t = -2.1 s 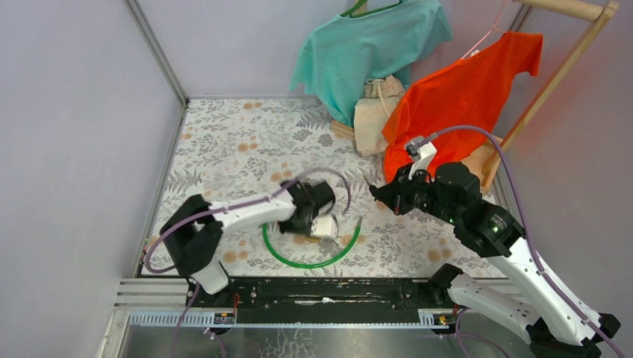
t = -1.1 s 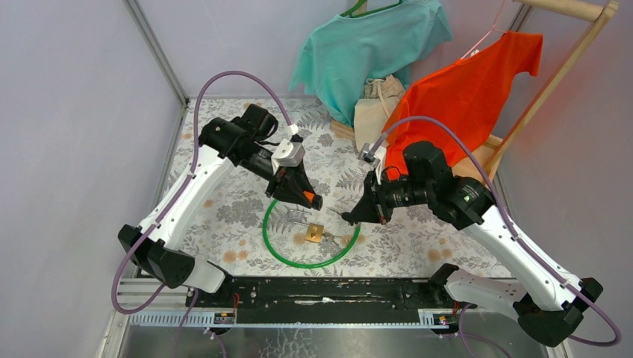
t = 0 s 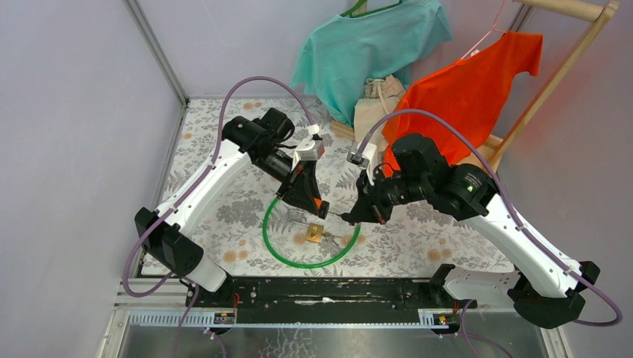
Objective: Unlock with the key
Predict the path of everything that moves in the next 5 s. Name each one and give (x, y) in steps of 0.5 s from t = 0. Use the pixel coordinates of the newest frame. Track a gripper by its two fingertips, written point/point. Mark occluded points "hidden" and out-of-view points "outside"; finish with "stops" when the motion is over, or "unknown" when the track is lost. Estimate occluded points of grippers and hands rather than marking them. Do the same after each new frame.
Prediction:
orange and black padlock: (318, 205) (318, 205) (318, 205) (318, 205) (318, 204) (318, 204) (316, 203) (310, 202) (303, 200) (312, 199) (315, 196)
black-headed keys: (342, 216) (343, 215) (344, 215) (342, 215) (340, 215) (338, 214) (332, 212) (324, 211) (319, 209) (331, 211) hidden
robot's left gripper: (322, 207)/(319, 212) (322, 207)/(319, 212) (322, 207)/(319, 212) (322, 207)/(319, 212) (322, 207)/(319, 212) (321, 207)/(319, 212) (320, 205)/(319, 210) (312, 205)/(311, 210) (306, 201)/(306, 207) (317, 200)/(317, 203) (319, 199)/(319, 202)
robot's right gripper: (349, 217)/(349, 217) (351, 216)/(351, 216) (350, 216)/(350, 216) (348, 216)/(348, 216) (345, 216)/(345, 216) (345, 217)/(345, 217) (338, 213)/(338, 213) (324, 211)/(324, 211) (317, 205)/(321, 203) (321, 211)/(328, 174) (311, 219)/(314, 184)

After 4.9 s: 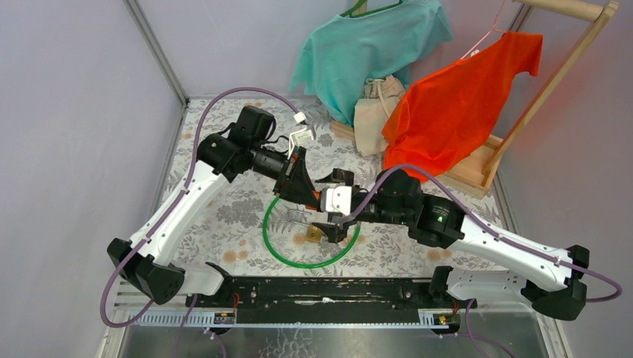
orange and black padlock: (315, 197) (316, 194) (318, 198) (313, 203) (307, 195) (325, 177) (341, 193) stops
black-headed keys: hidden hidden hidden hidden (324, 212) (344, 192) (349, 199) (350, 203) stops
robot's left gripper: (319, 200)/(319, 203) (319, 197)/(319, 200) (304, 193)/(302, 209) (300, 202)/(300, 203) (294, 184)/(294, 185) (288, 158)/(294, 190) (276, 158)/(290, 184) (265, 147)/(285, 170) (261, 145)/(282, 167) (225, 158)/(251, 169) (219, 178)/(244, 180)
robot's right gripper: (313, 221)/(315, 182) (312, 205)/(315, 185) (320, 208)/(326, 189) (312, 215)/(318, 196) (303, 205)/(310, 194) (323, 180)/(333, 179) (334, 195)/(346, 193) (333, 201)/(345, 199) (326, 196)/(349, 193) (359, 166)/(387, 165) (426, 186)/(454, 197)

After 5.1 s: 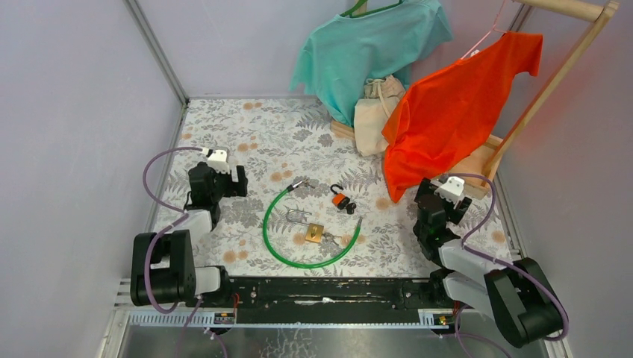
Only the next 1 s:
robot's right gripper: (433, 187)/(460, 200) (437, 179)/(462, 191) (422, 176)/(448, 183)

